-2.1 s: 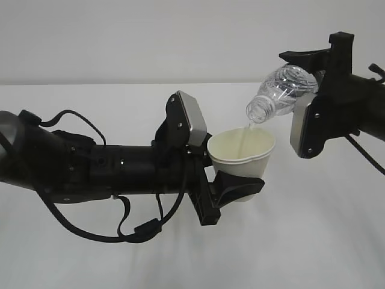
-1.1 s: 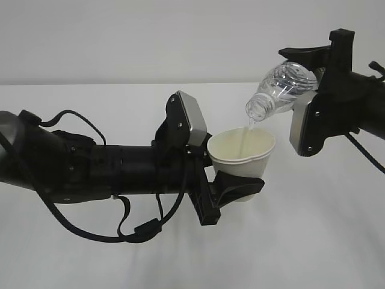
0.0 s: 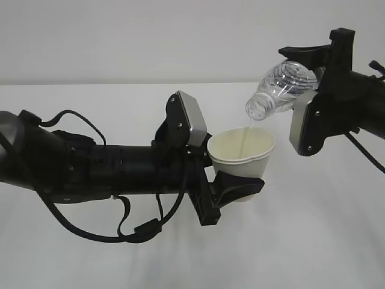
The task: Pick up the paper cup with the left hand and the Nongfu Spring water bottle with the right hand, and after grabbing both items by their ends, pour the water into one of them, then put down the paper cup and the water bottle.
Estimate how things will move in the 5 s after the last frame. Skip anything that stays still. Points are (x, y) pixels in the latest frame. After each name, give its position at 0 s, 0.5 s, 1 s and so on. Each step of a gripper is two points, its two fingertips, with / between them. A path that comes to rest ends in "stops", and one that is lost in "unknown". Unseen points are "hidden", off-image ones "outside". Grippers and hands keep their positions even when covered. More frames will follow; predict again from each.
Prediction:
clear water bottle with green label: (292, 85) (292, 84) (292, 81) (292, 80) (291, 76) stops
robot's right gripper: (279, 85)/(283, 54) (279, 83)/(283, 52) (279, 82)/(283, 51) (279, 79)/(283, 48) (278, 75)/(283, 44) (278, 75)/(283, 43) stops

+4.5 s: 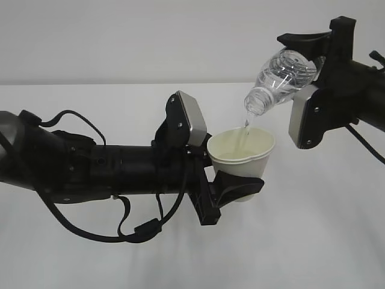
clear water bottle with green label: (291, 75) (291, 75) (291, 74) (291, 73) (291, 72) (291, 71) (292, 70) (294, 65) (299, 55) (305, 43) (316, 33)
robot's right gripper: (279, 72)/(283, 41) (279, 72)/(283, 41) (278, 70)/(283, 39) (278, 70)/(283, 38) (278, 68)/(283, 37) (278, 67)/(283, 36) (278, 67)/(283, 35) (276, 68)/(285, 35) (275, 66)/(287, 32) (281, 54)/(301, 21) (290, 46)/(315, 17)

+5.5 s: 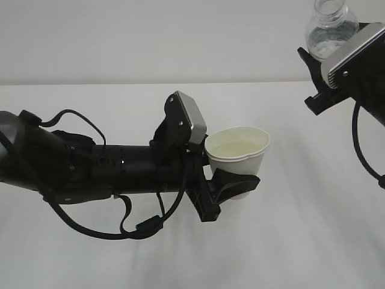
white paper cup: (236, 160) (231, 150) (205, 130) (180, 111) (150, 99) (126, 96) (100, 92) (91, 105) (85, 106) (85, 113) (83, 121)
clear water bottle with green label: (334, 36) (353, 42) (355, 45) (358, 48) (362, 54) (367, 58) (368, 58) (365, 60) (362, 61) stops
robot's left gripper: (242, 158)/(255, 180) (237, 148)/(252, 167) (221, 131)/(238, 147) (186, 112)/(202, 124) (153, 100)/(170, 109) (130, 98)/(147, 106) (104, 94)/(121, 100) (93, 109)/(110, 114) (88, 109)/(105, 113) (89, 121)/(106, 125) (81, 119)/(99, 123)
robot's right gripper: (305, 52)/(334, 27) (319, 53)/(352, 33) (322, 57)/(355, 40) (326, 58)/(359, 42) (331, 65)/(364, 52) (337, 71)/(369, 60) (337, 71)/(370, 60) (337, 74)/(366, 64) (331, 76)/(360, 67) stops

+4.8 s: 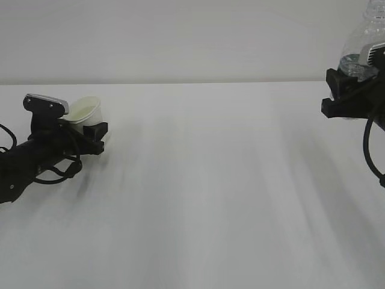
white paper cup: (85, 119) (81, 123) stops
clear water bottle with green label: (362, 63) (362, 63) (361, 65) (360, 66) (360, 66) (361, 66) (362, 68) (360, 71) (358, 74) (353, 80) (341, 95)
robot's left gripper: (86, 121)/(104, 125) (81, 125)/(99, 129) (76, 125)/(95, 128) (74, 127)/(98, 131) (65, 130)/(91, 134) (49, 135)/(77, 140) (28, 122)/(59, 126) (26, 103)/(57, 109) (12, 84)/(45, 91) outside/(26, 76) outside/(22, 77)
robot's right gripper: (331, 76)/(359, 68) (331, 76)/(359, 68) (330, 80)/(358, 73) (330, 80)/(358, 73) (330, 80)/(358, 73) (330, 80)/(358, 73) (331, 78)/(359, 74) (329, 85)/(357, 82) (329, 86)/(356, 82) (327, 90)/(355, 85) (317, 113)/(342, 109)

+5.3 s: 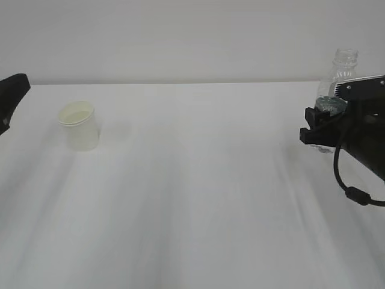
clear water bottle with green label: (333, 105) (320, 117) (311, 123) (308, 124) (306, 125) stops
robot's left gripper: outside/(21, 76) outside/(22, 77) outside/(23, 77) outside/(20, 73) outside/(8, 64) outside outside outside outside outside outside
robot's right gripper: (309, 115)/(333, 110) (299, 127)/(322, 123) (290, 131)/(311, 128) (287, 128)/(308, 124) (281, 131)/(309, 125) (291, 135)/(321, 129) (307, 138)/(340, 132) (328, 123)/(365, 116) (345, 105)/outside (369, 92)/outside outside

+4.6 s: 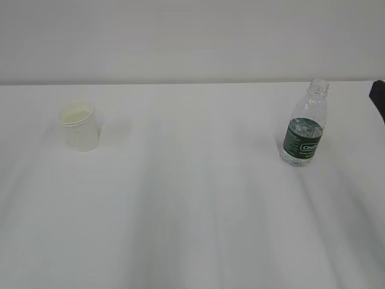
robot's right gripper: (375, 90)/outside outside outside outside outside outside outside outside outside outside outside

